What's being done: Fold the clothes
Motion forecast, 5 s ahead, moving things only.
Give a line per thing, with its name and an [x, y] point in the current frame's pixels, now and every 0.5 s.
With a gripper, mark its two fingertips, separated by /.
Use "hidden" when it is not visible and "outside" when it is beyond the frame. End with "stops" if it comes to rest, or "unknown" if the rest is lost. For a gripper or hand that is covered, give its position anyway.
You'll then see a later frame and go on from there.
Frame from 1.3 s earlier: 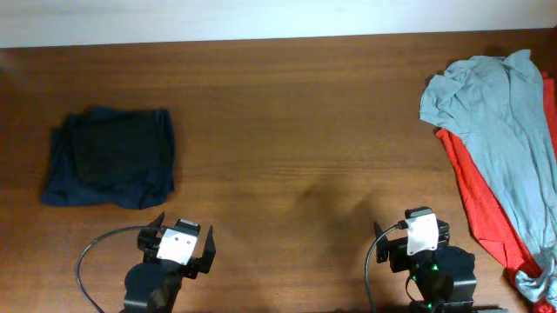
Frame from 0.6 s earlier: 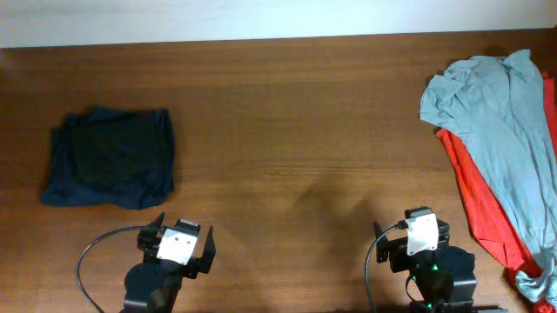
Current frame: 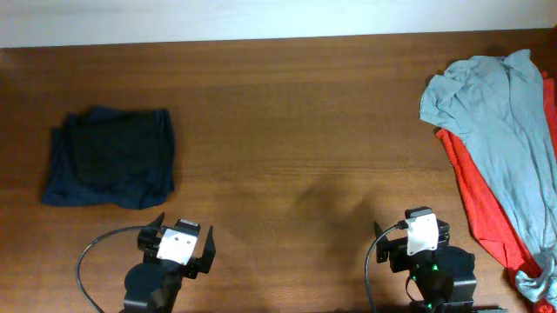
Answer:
light blue T-shirt: [503, 139] [503, 139] [503, 139] [503, 139] [503, 139] [503, 139] [503, 139] [503, 139] [503, 139] [501, 135] [491, 125]
robot's left gripper: [165, 215]/[209, 228] [182, 207]/[225, 227] [181, 178]/[229, 205] [184, 123]/[231, 147] [190, 126]/[235, 147] [192, 135]/[236, 154] [193, 141]/[236, 160] stops
robot's right gripper: [376, 223]/[418, 213] [358, 218]/[395, 198] [366, 209]/[405, 186] [381, 156]/[427, 149] [474, 170]/[506, 204] [547, 226]/outside outside outside outside outside [542, 131]/[542, 132]

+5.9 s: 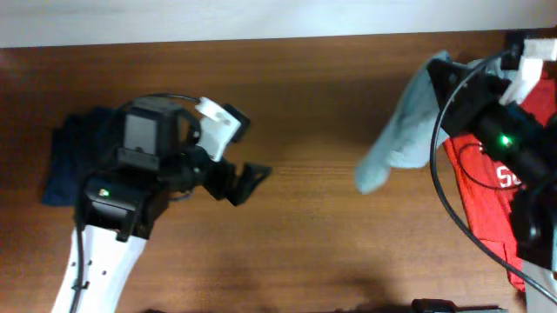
light blue T-shirt: [418, 120] [375, 111] [359, 120] [358, 120] [357, 118] [357, 118] [353, 126] [332, 144] [290, 158] [246, 162] [212, 155]
robot's left gripper: [236, 140]/[271, 171] [273, 141]/[303, 185] [285, 138]/[313, 182] [278, 133]/[307, 173] [288, 134]/[317, 177] [298, 137]/[313, 159] [279, 135]/[281, 138] [235, 121]/[235, 121] [200, 79]/[200, 79] [172, 57]/[172, 57] [117, 32]/[117, 32]
robot's right gripper: [428, 64]/[429, 64] [376, 51]/[377, 51] [353, 57]/[353, 56] [353, 54]/[353, 54] [358, 44]/[358, 44] [350, 46]/[351, 46] [355, 52]/[355, 52] [360, 99]/[360, 99] [354, 142]/[357, 141] [325, 170]/[343, 154] [286, 183]/[297, 160]

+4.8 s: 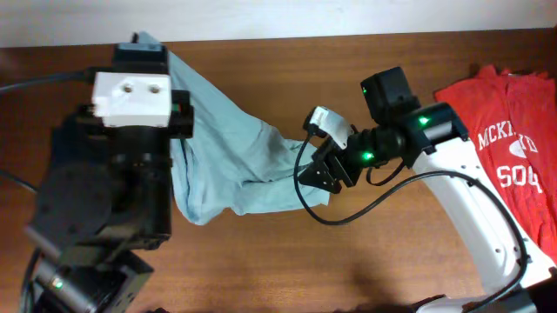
light blue T-shirt: [226, 156] [190, 152] [153, 136] [138, 133] [136, 141] [135, 142] [136, 142] [137, 143] [138, 144] [147, 143] [165, 141]
robot's left gripper: [146, 42]/[146, 42] outside outside outside outside outside outside outside outside outside outside
robot's right gripper: [300, 180]/[313, 159] [251, 198]/[262, 173] [226, 214]/[237, 184] [204, 202]/[218, 174] [187, 224]/[197, 195] [180, 220]/[187, 191] [185, 216]/[197, 185] [179, 207]/[193, 174] [180, 208]/[190, 179] [192, 203]/[195, 195] [265, 157]/[266, 157]

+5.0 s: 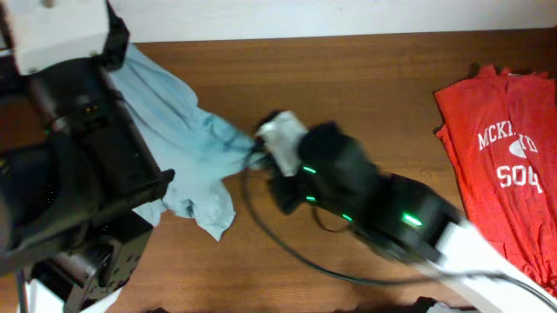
light blue T-shirt: [165, 141] [292, 122] [335, 155] [321, 155] [306, 155] [292, 155] [290, 157] [273, 165] [272, 166] [282, 147] [281, 136]
robot's left gripper: outside [118, 12]/[118, 12] [191, 49]/[191, 49] [40, 69]/[40, 69] [87, 67]/[87, 67] [63, 50]/[63, 50] [56, 58]/[56, 58] [55, 78]/[55, 78] [123, 67]/[123, 67] [128, 58]/[128, 58] [168, 11]/[168, 11]
robot's right gripper: [265, 157]/[266, 157] [476, 126]/[477, 126] [512, 128]/[513, 128] outside [532, 99]/[533, 99] outside outside [499, 85]/[499, 85] [488, 112]/[489, 112] [489, 100]/[490, 101] [429, 39]/[430, 39]

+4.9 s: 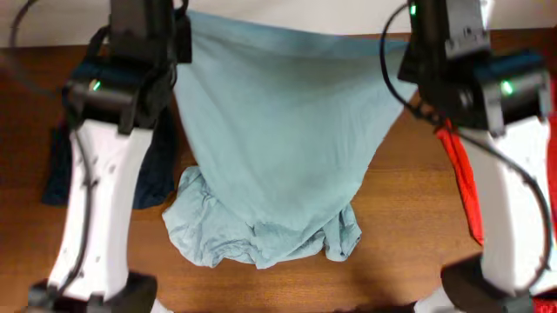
light blue T-shirt: [278, 139] [289, 126] [277, 151] [274, 156] [274, 156] [274, 156] [274, 156] [284, 160] [294, 164] [302, 168] [310, 172]
robot's left gripper: [161, 18]/[161, 18] [194, 5]/[196, 5] outside/[209, 5] [142, 29]/[194, 40] [172, 120]/[208, 122] [189, 186]/[218, 181] [188, 201]/[216, 195] [188, 199]/[216, 193] [188, 201]/[216, 195] [183, 198]/[211, 192] [189, 196]/[211, 192]
robot's right gripper: [434, 49]/[435, 50] [427, 27]/[431, 28] [412, 36]/[451, 44] [431, 50]/[480, 60] [414, 119]/[459, 129] [360, 192]/[393, 197] [358, 224]/[376, 228] [387, 234]/[388, 234] [428, 208]/[429, 208] [453, 215]/[453, 215] [466, 220]/[466, 220]

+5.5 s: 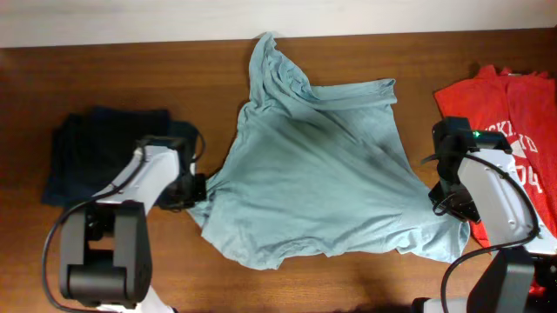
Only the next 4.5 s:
light blue T-shirt: [318, 176] [302, 177] [298, 176] stops
red T-shirt with white lettering: [510, 174] [510, 174] [510, 174] [510, 174] [510, 174] [511, 174] [515, 172] [515, 172] [518, 173] [527, 183]
robot's left gripper: [185, 206]/[185, 206] [145, 187]/[145, 187] [127, 174]/[146, 167] [162, 150]/[179, 147] [170, 147]/[186, 145] stops
robot's right gripper: [466, 219]/[466, 219] [462, 217]/[464, 218] [437, 198]/[465, 213] [384, 120]/[389, 120] [374, 137]/[376, 137] [450, 160]/[451, 161] [522, 173]/[524, 174] [444, 127]/[445, 128] [476, 138]/[479, 140] [516, 153]/[519, 156]

